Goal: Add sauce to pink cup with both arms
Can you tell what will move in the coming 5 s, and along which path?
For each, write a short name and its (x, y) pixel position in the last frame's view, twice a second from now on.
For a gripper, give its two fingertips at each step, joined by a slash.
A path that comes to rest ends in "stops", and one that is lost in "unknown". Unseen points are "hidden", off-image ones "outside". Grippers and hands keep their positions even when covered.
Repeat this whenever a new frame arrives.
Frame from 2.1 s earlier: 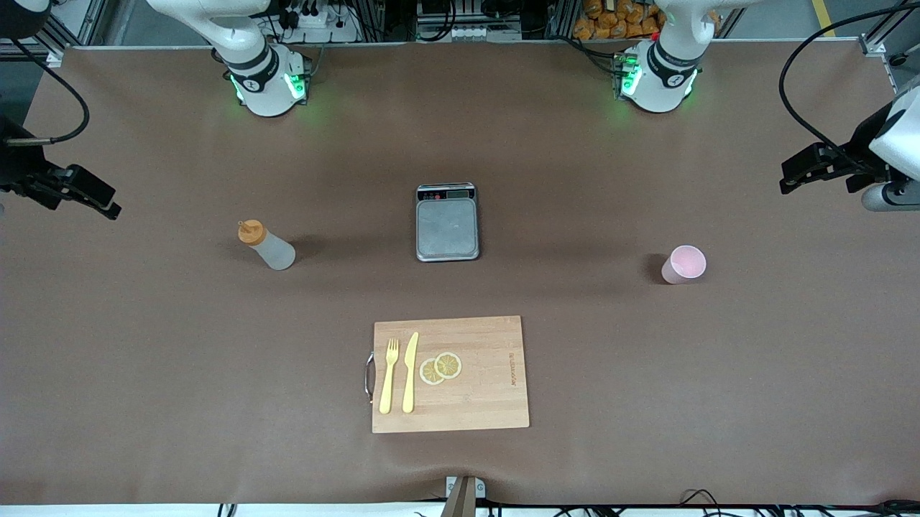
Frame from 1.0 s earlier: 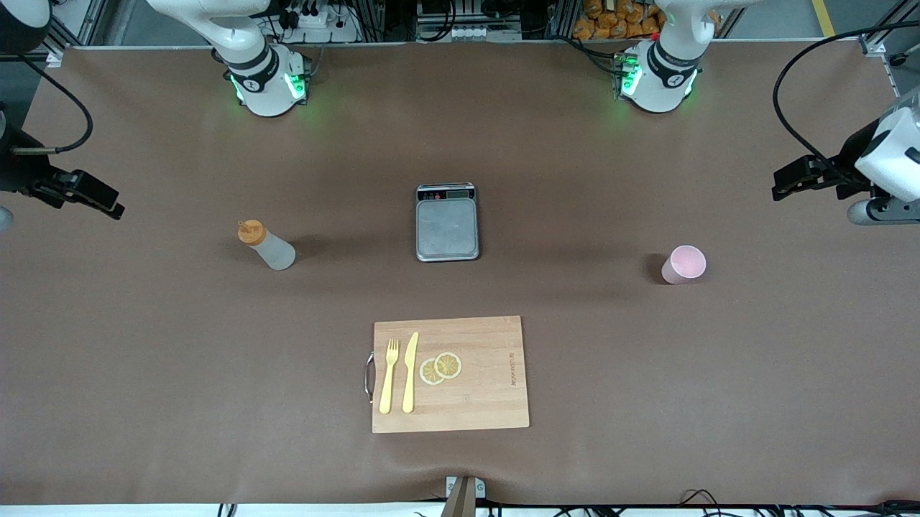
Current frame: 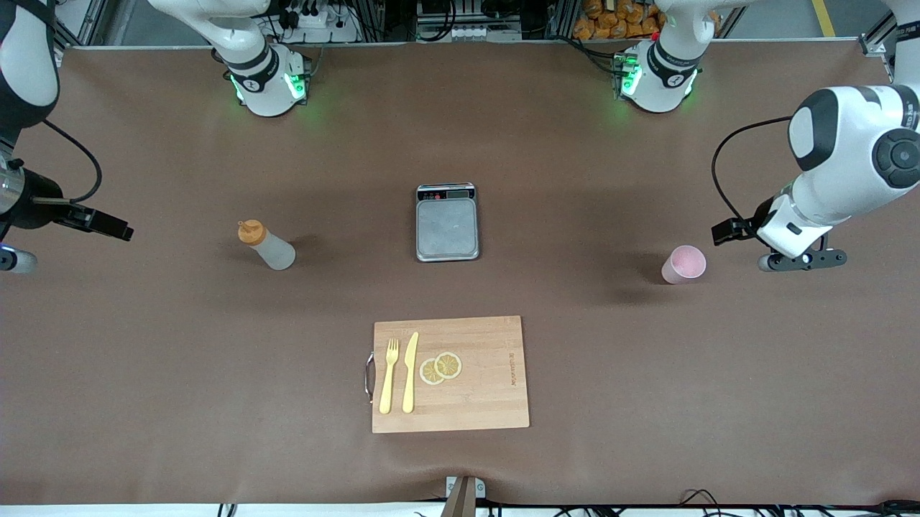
pink cup: (684, 264) (684, 264) (684, 264) (684, 264) (686, 263) (676, 259) (611, 248) (548, 235) (492, 227) (461, 227) (445, 219)
robot's left gripper: (717, 242)/(760, 238) (704, 252)/(744, 248) (694, 257)/(730, 254) (693, 259)/(715, 257) (701, 261)/(703, 261) (696, 258)/(698, 257) (625, 245)/(626, 244) (555, 223)/(557, 223) (507, 223)/(509, 223) (476, 222)/(478, 222) (459, 213)/(460, 213)
robot's right gripper: (80, 223)/(129, 235) (95, 237)/(139, 252) (132, 251)/(159, 273) (169, 255)/(187, 284) (198, 258)/(214, 288) (226, 251)/(240, 281) (245, 240)/(260, 270) (262, 235)/(277, 265) (263, 232)/(278, 261) (264, 231)/(275, 252) (267, 233)/(275, 249)

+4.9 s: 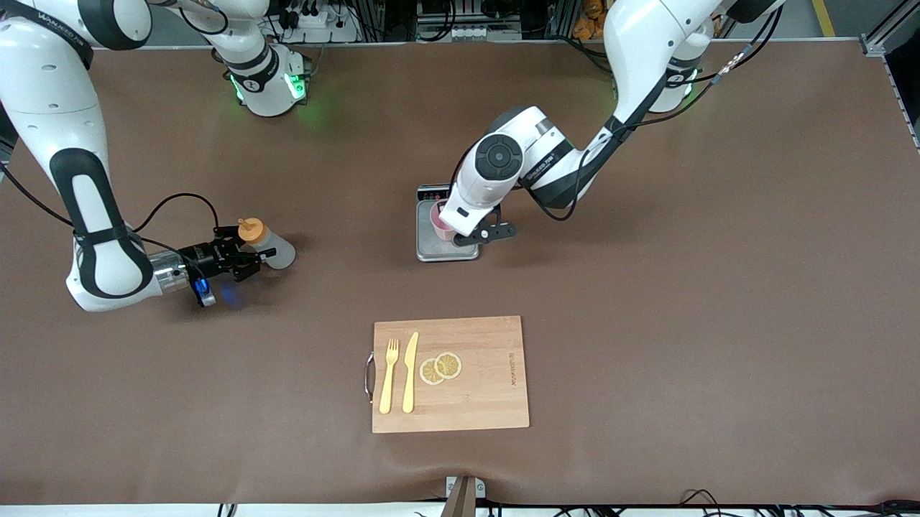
sauce bottle with orange cap: (269, 246) (266, 246) (263, 251) (261, 255) (266, 255) (284, 253) (310, 250) (333, 242) (355, 234) (365, 228) (371, 223)
robot's left gripper: (460, 214)/(462, 214) (459, 214)/(460, 214) (455, 214)/(457, 213) (451, 218)/(466, 216) (448, 228)/(488, 221) (510, 244)/(553, 230) (600, 256)/(640, 232) (682, 231)/(731, 211) (709, 214)/(762, 197) (717, 199)/(770, 181) (729, 190)/(782, 172)
robot's right gripper: (267, 233)/(275, 249) (264, 234)/(273, 251) (257, 239)/(267, 256) (257, 243)/(268, 261) (259, 242)/(271, 260) (281, 241)/(295, 261) (313, 239)/(325, 260) (330, 229)/(341, 250) (351, 220)/(360, 241) (363, 210)/(370, 232) (364, 206)/(370, 227)

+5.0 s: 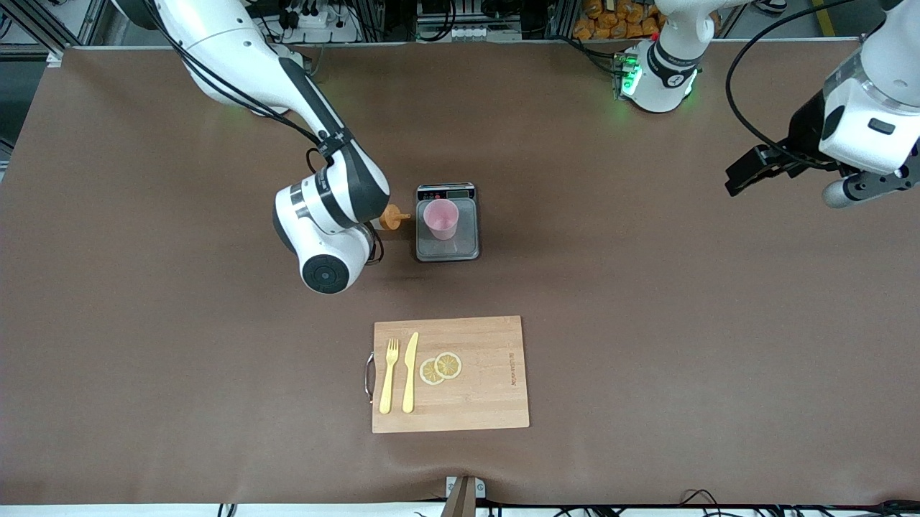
sauce bottle with orange cap: (371, 223) (374, 218) (375, 214) (378, 214) (384, 215) (389, 217) (393, 217) (397, 217) (389, 219) (368, 224) (346, 228)
robot's left gripper: (731, 190)/(785, 173) (791, 187)/(847, 179) (784, 184)/(839, 177) (788, 179)/(843, 174) (796, 176)/(851, 170) (797, 176)/(853, 171) (798, 174)/(853, 170) (798, 174)/(853, 169) (797, 174)/(853, 169) (791, 174)/(847, 170) (790, 174)/(845, 170)
robot's right gripper: (364, 205)/(369, 226) (366, 199)/(371, 221) (360, 190)/(364, 211) (351, 190)/(355, 210) (354, 194)/(357, 214) (369, 198)/(372, 218) (375, 201)/(377, 220) (377, 199)/(379, 218) (374, 201)/(379, 222) (369, 201)/(378, 222) (339, 215)/(352, 236)

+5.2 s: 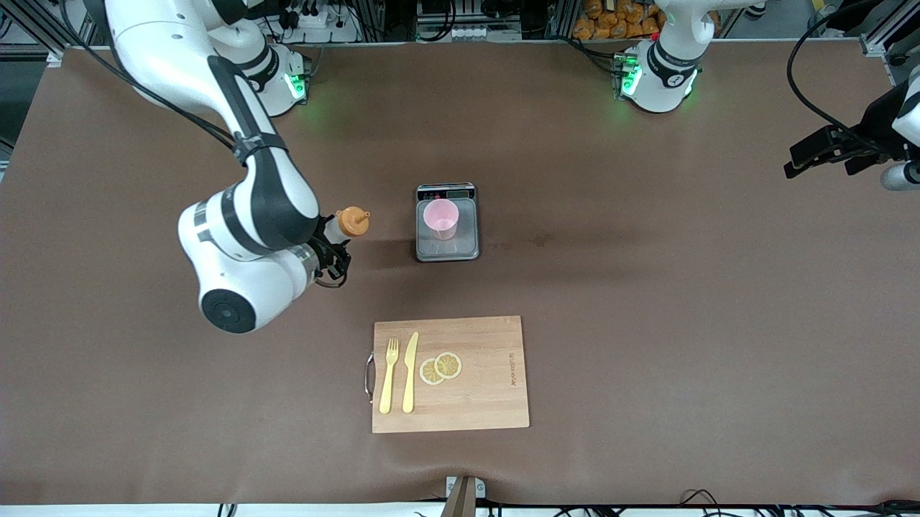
sauce bottle with orange cap: (338, 230) (280, 231) (227, 230) (205, 234) (198, 241) stops
robot's left gripper: (788, 174)/(844, 170) (784, 174)/(839, 170) (783, 173)/(839, 170) (783, 173)/(839, 170) (783, 173)/(839, 170) (783, 173)/(839, 170) (784, 173)/(839, 170) (784, 173)/(839, 170) (767, 171)/(823, 170) (769, 171)/(827, 170) (778, 172)/(837, 170)
robot's right gripper: (331, 217)/(345, 238) (275, 221)/(292, 240) (216, 217)/(233, 232) (204, 221)/(217, 234) (193, 232)/(205, 244) (197, 232)/(210, 245) (191, 230)/(211, 251) (172, 240)/(194, 263) (141, 263)/(164, 286) (113, 258)/(153, 277) (103, 228)/(154, 241)

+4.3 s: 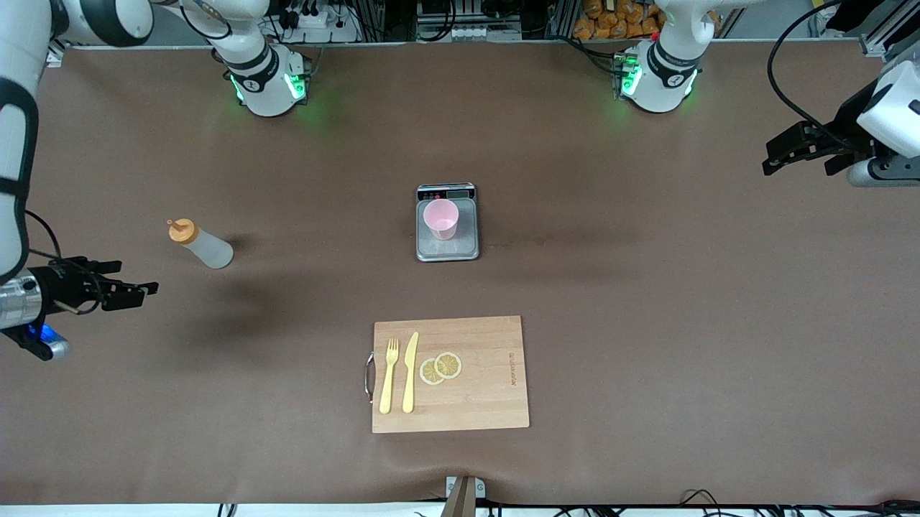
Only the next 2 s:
robot's right gripper: (122, 266)/(156, 286) (104, 237)/(151, 253) (76, 213)/(131, 222) (30, 208)/(89, 215) (10, 203)/(71, 209)

